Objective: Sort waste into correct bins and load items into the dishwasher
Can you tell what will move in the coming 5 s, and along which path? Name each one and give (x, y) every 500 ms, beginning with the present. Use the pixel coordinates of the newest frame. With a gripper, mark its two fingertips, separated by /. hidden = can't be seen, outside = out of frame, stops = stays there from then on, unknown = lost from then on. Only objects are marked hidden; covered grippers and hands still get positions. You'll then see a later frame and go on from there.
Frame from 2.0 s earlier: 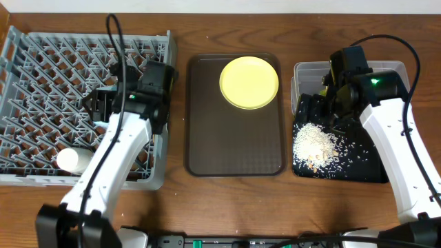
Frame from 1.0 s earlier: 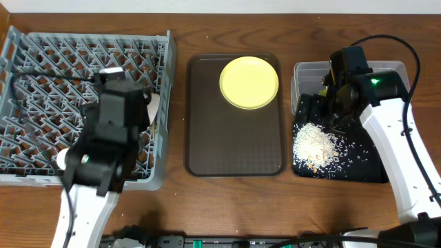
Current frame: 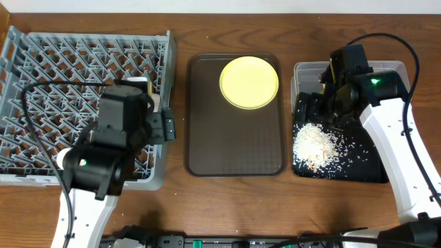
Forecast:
yellow plate: (249, 83) (249, 83) (249, 83) (249, 83) (249, 83) (249, 83) (249, 83) (246, 85) (235, 97) (222, 102) (209, 108)
robot's left gripper: (132, 116)/(169, 113) (102, 133)/(145, 128) (97, 148)/(141, 142) (102, 144)/(146, 139) (105, 143)/(148, 138) (116, 134)/(159, 130) (127, 128)/(168, 124) (127, 133)/(168, 128) (127, 133)/(168, 129) (139, 122)/(178, 120) (159, 116)/(193, 117)
robot's right gripper: (292, 116)/(327, 125) (292, 95)/(327, 96) (289, 107)/(326, 99) (272, 113)/(306, 108) (258, 110)/(292, 102) (245, 102)/(277, 91) (246, 105)/(269, 107) (257, 104)/(270, 113) (265, 107)/(265, 107) (258, 76)/(258, 76) (240, 87)/(240, 87)

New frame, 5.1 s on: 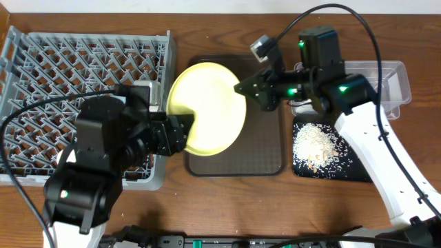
yellow plate: (207, 109) (177, 108) (95, 74) hidden hidden hidden (84, 99) stops
robot's left gripper: (168, 116)/(191, 117) (156, 110)/(160, 110) (82, 87)/(88, 87) (76, 88)/(80, 88) (75, 94)/(100, 97) (65, 92)/(106, 91) (77, 146)/(123, 140) (84, 160)/(128, 155) (86, 168)/(130, 163) stops
robot's right gripper: (235, 89)/(235, 89) (228, 92)/(243, 80) (241, 83)/(259, 73) (243, 90)/(261, 81) (244, 93)/(262, 85) (251, 89)/(271, 81) (283, 102)/(320, 82) (286, 122)/(322, 101) (323, 126)/(370, 110) (319, 143)/(359, 137) (313, 144)/(351, 139)

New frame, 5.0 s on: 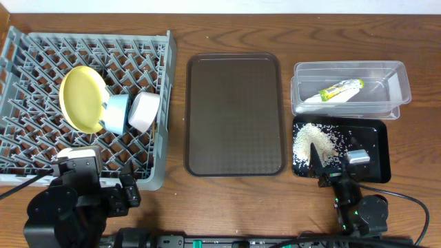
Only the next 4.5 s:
robot's left gripper: (86, 168)/(130, 163) (87, 168)/(130, 163) (86, 168)/(130, 163) (86, 168)/(130, 163) (86, 168)/(130, 163) (93, 140)/(134, 135) (116, 141)/(151, 138) (122, 145)/(155, 142) stops

